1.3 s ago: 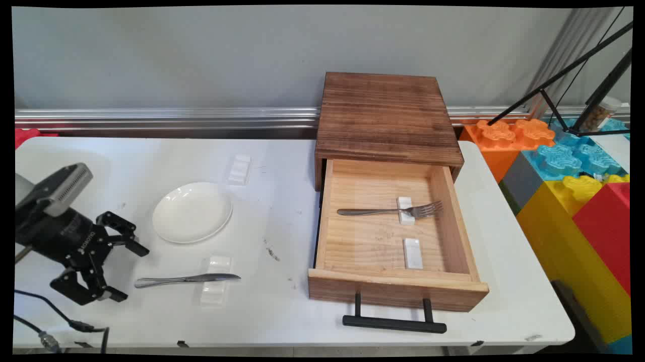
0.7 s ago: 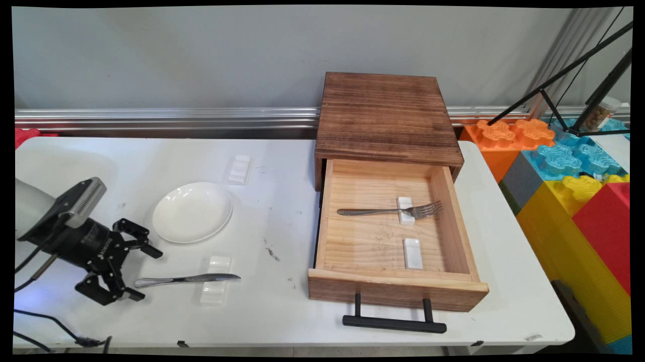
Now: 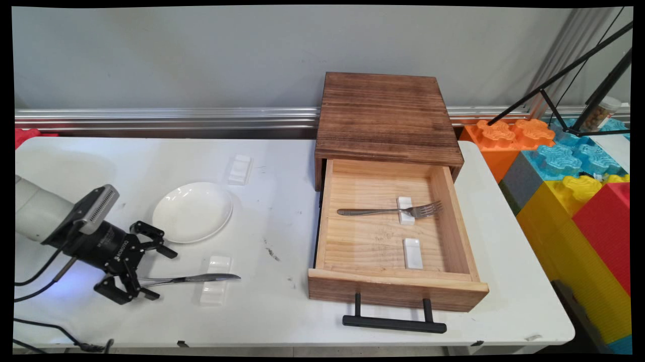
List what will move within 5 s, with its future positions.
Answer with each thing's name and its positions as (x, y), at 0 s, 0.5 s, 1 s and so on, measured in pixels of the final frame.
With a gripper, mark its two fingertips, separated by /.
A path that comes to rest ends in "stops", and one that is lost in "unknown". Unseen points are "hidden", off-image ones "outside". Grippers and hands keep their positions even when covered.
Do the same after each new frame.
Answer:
silver table knife: (187, 279) (187, 279) (187, 278) (187, 277) (185, 272) (184, 266) (212, 242) (239, 218) (271, 197) (312, 195) (349, 207)
black robot gripper: (175, 255)/(157, 298) (183, 258)/(165, 300) (190, 262)/(173, 299) (189, 274)/(185, 283) (186, 270)/(182, 278) (185, 264)/(181, 272) (211, 240)/(207, 249) (238, 216)/(234, 225) (269, 197)/(265, 206) (311, 195)/(308, 203) (348, 206)/(344, 215)

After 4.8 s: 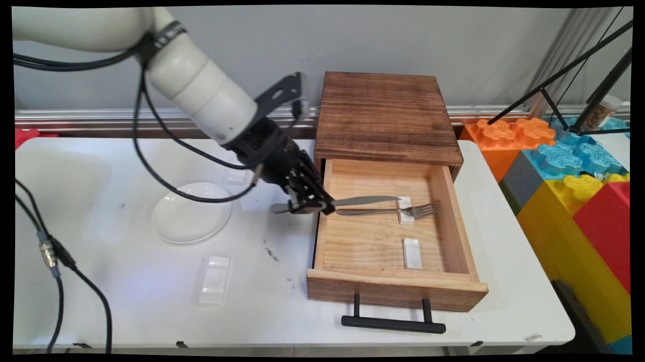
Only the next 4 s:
silver table knife: (335, 203) (369, 213) (390, 223) (396, 233) (395, 242) (393, 246) (392, 249) stops
black robot gripper: (335, 203)/(331, 211) (366, 211)/(363, 220) (388, 222)/(386, 230) (393, 231)/(391, 240) (392, 240)/(390, 248) (390, 244)/(388, 252) (389, 247)/(387, 255) stops

